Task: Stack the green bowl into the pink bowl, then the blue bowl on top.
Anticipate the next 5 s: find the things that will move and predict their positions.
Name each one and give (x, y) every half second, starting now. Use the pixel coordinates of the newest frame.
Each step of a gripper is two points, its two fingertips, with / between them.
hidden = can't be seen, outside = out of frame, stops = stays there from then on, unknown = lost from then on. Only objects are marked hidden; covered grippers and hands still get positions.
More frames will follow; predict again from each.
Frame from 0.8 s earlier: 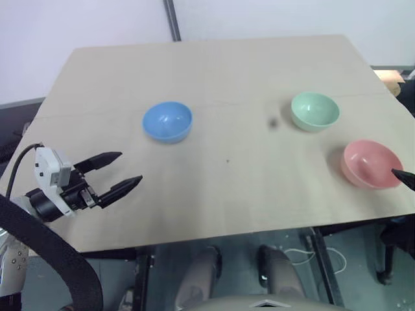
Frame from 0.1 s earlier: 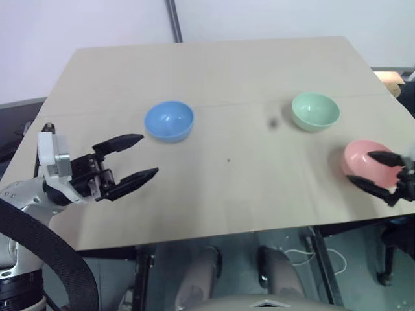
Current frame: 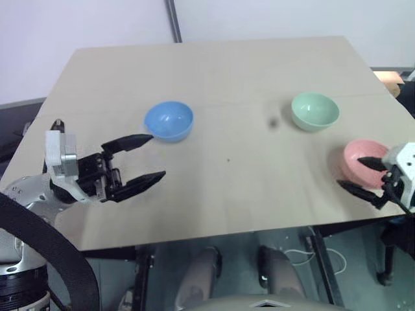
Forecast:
pink bowl: (371, 165) (356, 157) (314, 145) (276, 146) (239, 147) (229, 147) (223, 144) (223, 141) (229, 139) stops
green bowl: (315, 112) (311, 111) (304, 110) (302, 110) (299, 109) (278, 100) (233, 121) (219, 138) (228, 136) (232, 135) (232, 135)
blue bowl: (168, 122) (166, 122) (161, 123) (158, 124) (155, 125) (152, 126) (153, 126) (155, 125) (156, 123) (193, 103) (224, 95)
left gripper: (154, 136)/(166, 172) (158, 134)/(170, 169) (154, 133)/(169, 164) (154, 130)/(171, 159) (155, 126)/(172, 155) (150, 131)/(170, 156) (136, 127)/(161, 149) (130, 121)/(151, 143) (142, 127)/(153, 141) (190, 124)/(195, 131) (222, 122)/(226, 135)
right gripper: (337, 181)/(357, 159) (330, 174)/(345, 163) (301, 163)/(313, 157) (298, 146)/(309, 139) (294, 130)/(304, 122) (270, 125)/(280, 118) (242, 142)/(248, 127) (252, 146)/(258, 125) (272, 138)/(282, 117) (280, 136)/(292, 116) (283, 135)/(296, 115)

